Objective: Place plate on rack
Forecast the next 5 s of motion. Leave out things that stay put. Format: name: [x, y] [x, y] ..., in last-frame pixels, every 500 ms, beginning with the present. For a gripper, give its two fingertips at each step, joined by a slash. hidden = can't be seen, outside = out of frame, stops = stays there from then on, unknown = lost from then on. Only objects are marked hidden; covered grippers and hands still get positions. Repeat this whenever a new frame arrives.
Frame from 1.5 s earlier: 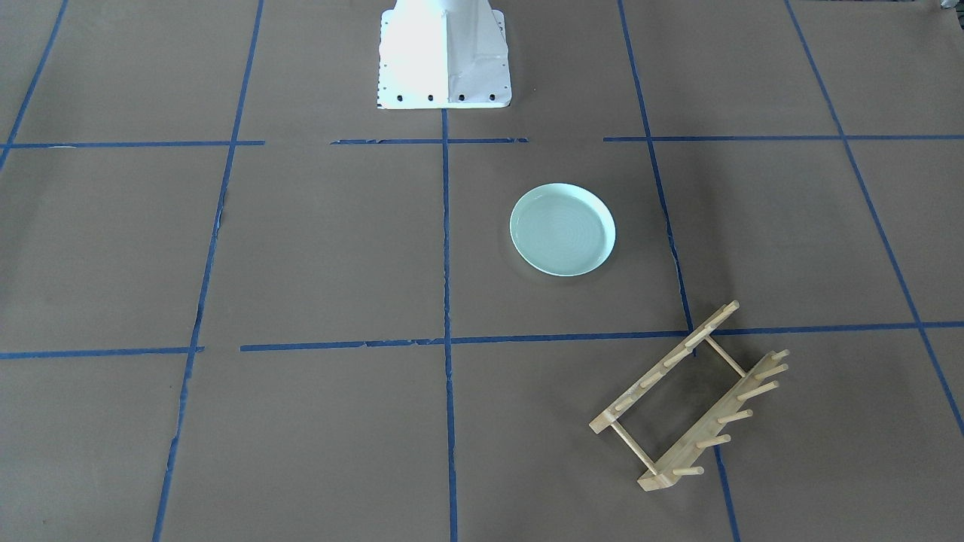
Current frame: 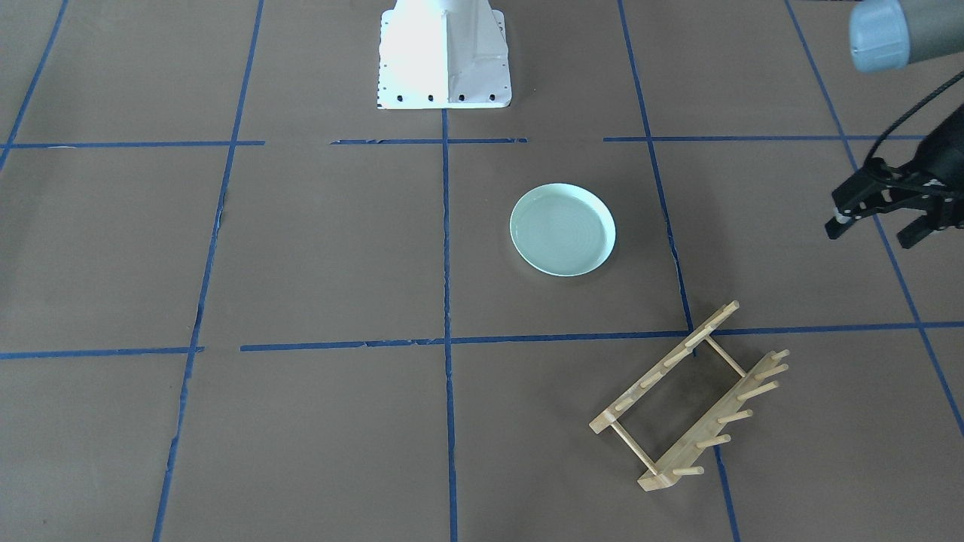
light blue plate: [562, 229] [562, 229] [562, 229] [562, 229] [562, 229] [562, 229] [562, 229] [562, 229] [568, 226] [584, 217] [600, 209]
robot's left gripper: [904, 243]/[835, 234] [742, 244]/[676, 236] [675, 232]/[614, 224] [601, 217]/[545, 218] [560, 224]/[508, 229] [542, 229]/[494, 233] [538, 232]/[494, 235] [532, 232]/[499, 235] [522, 234]/[506, 235] [516, 227]/[514, 227] [551, 198]/[548, 199]

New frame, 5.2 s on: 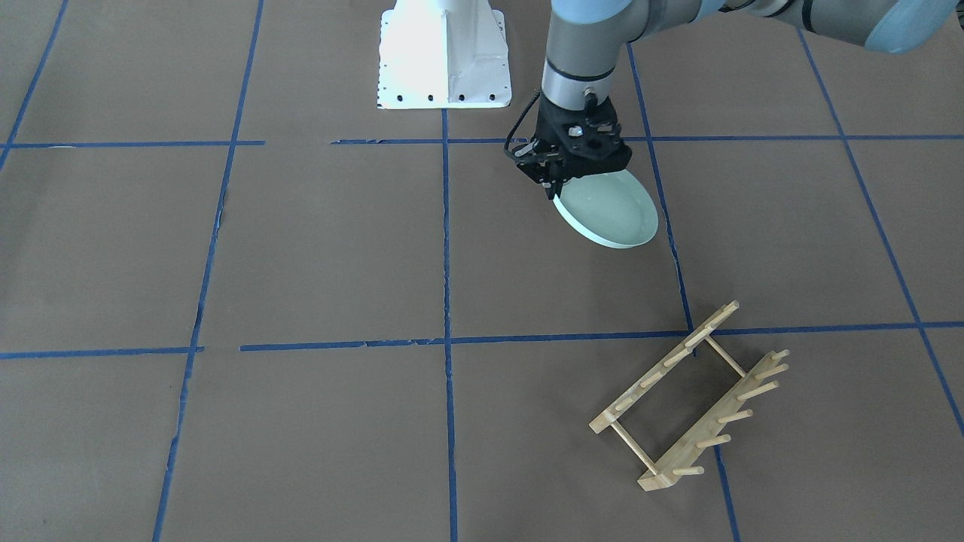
light blue plate: [605, 206] [659, 212] [699, 237] [717, 296] [735, 356] [739, 392] [736, 411] [730, 413] [713, 411] [696, 408] [686, 409]
robot's left gripper: [573, 193]/[571, 194] [634, 186]/[632, 186] [660, 199]/[658, 198] [711, 255]/[710, 253] [743, 315]/[743, 314] [742, 355]/[742, 355] [738, 382]/[738, 382] [731, 378]/[730, 377] [715, 381]/[714, 380] [685, 378]/[685, 377] [686, 381]/[686, 381]

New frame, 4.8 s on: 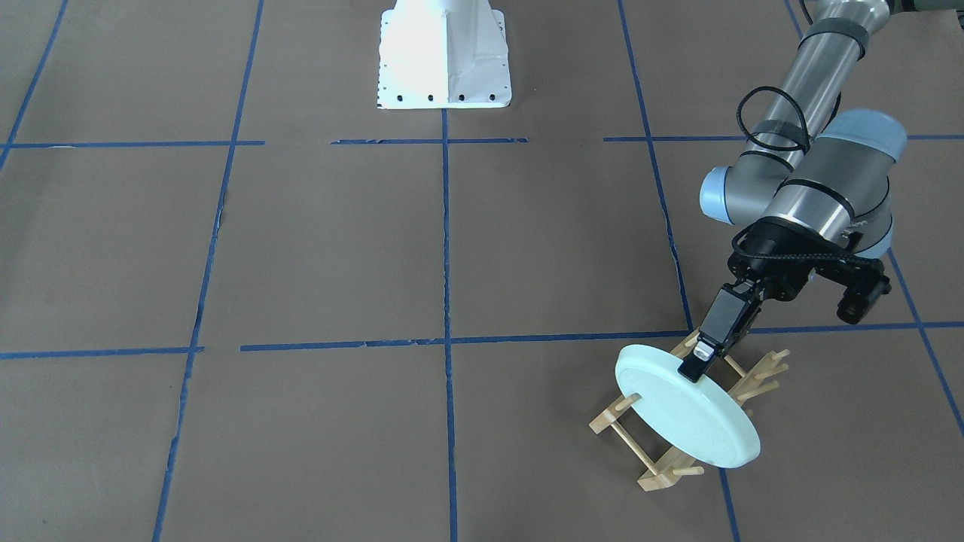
robot's left gripper: [685, 380]/[684, 379] [687, 383]/[687, 382] [693, 386]/[688, 377] [705, 384]/[697, 368] [756, 380]/[733, 362] [852, 329]/[803, 311] [933, 292]/[866, 280] outside/[920, 273] outside outside outside

